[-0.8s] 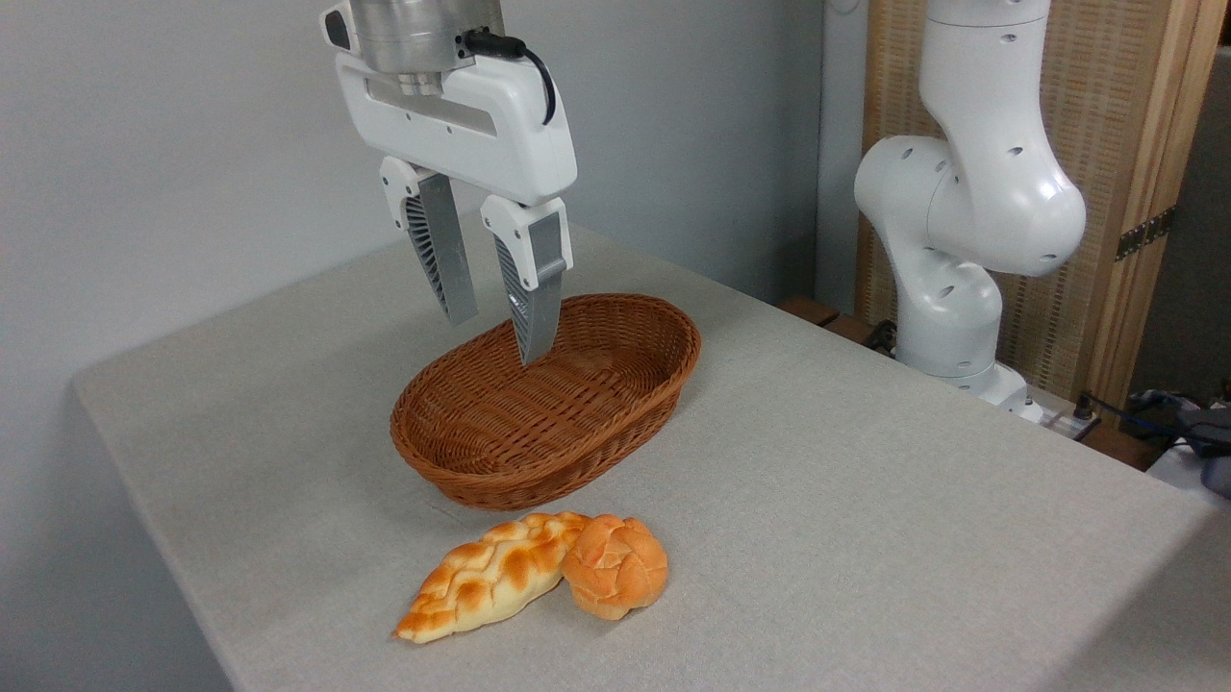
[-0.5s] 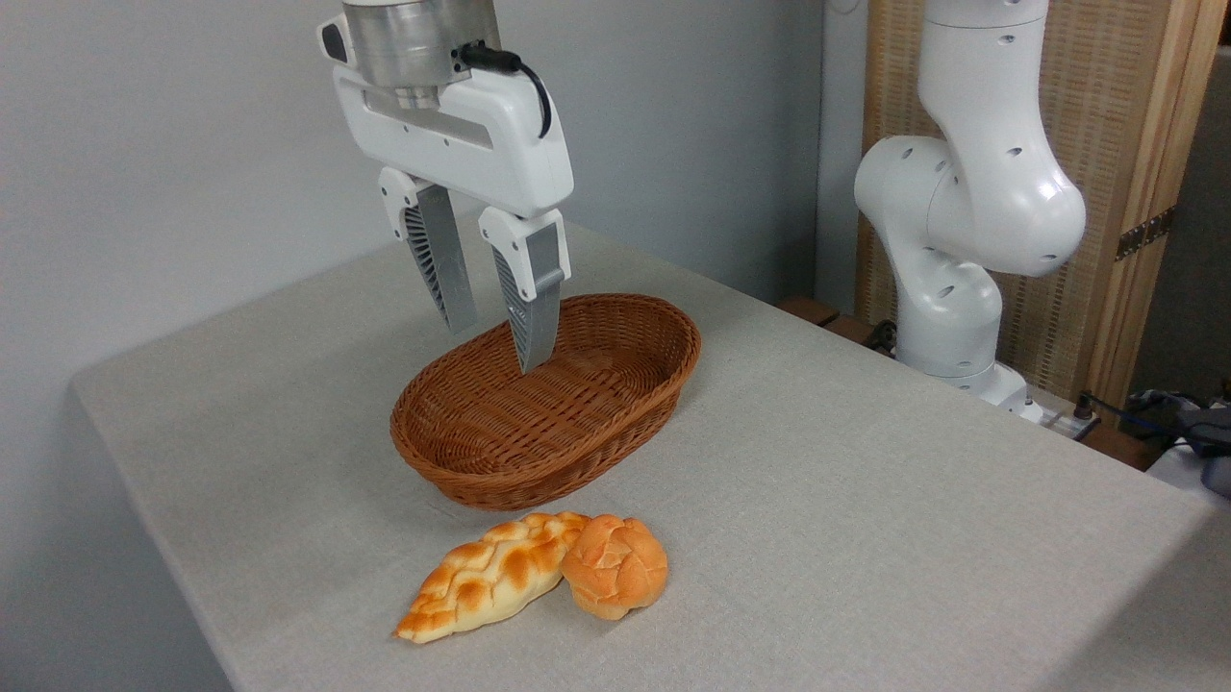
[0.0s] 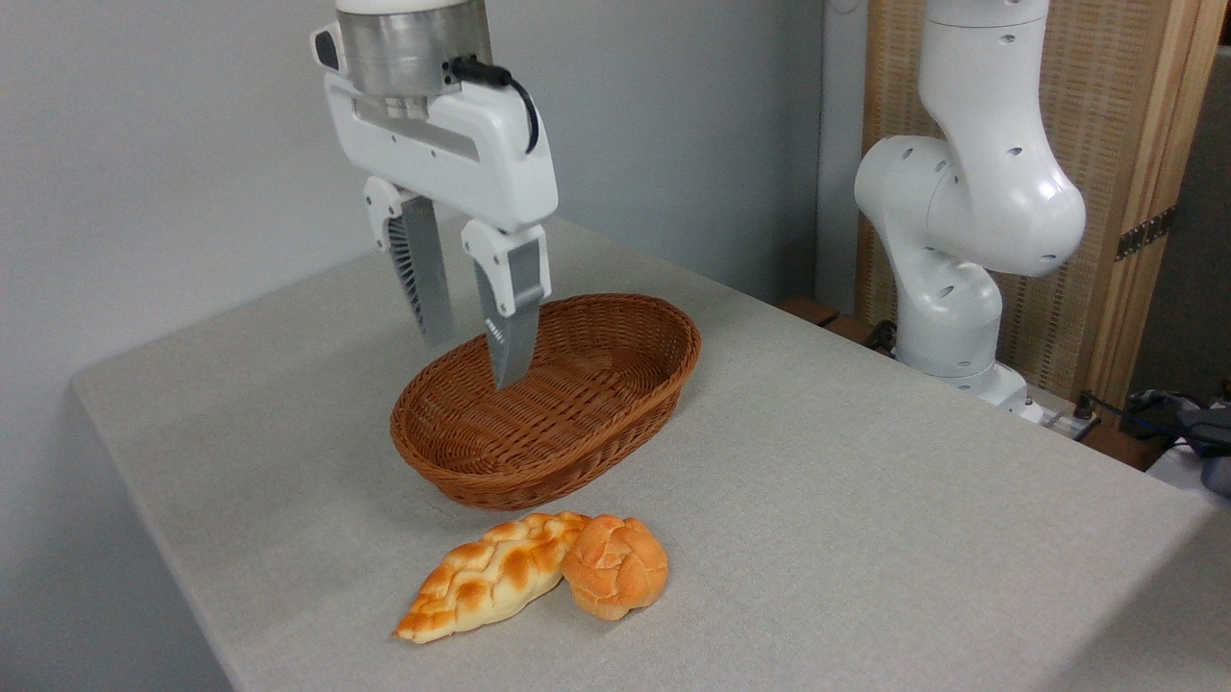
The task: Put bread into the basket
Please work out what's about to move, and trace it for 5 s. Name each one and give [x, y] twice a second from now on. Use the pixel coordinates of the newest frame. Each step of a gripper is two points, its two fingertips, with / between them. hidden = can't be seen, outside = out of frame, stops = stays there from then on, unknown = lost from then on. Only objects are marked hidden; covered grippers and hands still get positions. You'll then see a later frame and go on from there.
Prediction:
long braided bread: [492, 575] [492, 575] [492, 575] [490, 573] [490, 573] [491, 573] [492, 573] [499, 570] [508, 567] [508, 529] [502, 469]
robot gripper: [437, 344]/[504, 388] [464, 477]/[541, 523] [452, 557]/[527, 611] [456, 571]/[525, 623] [444, 567]/[517, 621] [451, 566]/[518, 622] [458, 565]/[519, 623] [472, 562]/[526, 614] [488, 559]/[533, 604] [492, 524]/[532, 562] [489, 468]/[523, 499]

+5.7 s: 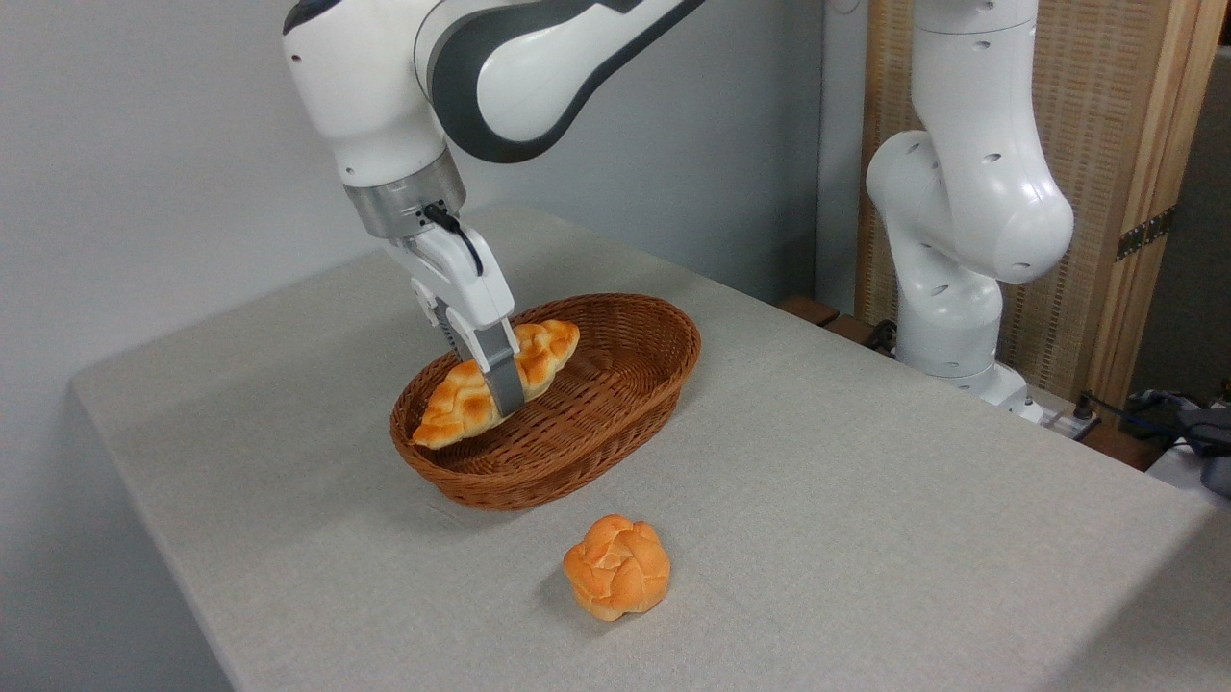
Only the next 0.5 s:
long braided bread: [494, 384] [527, 415]

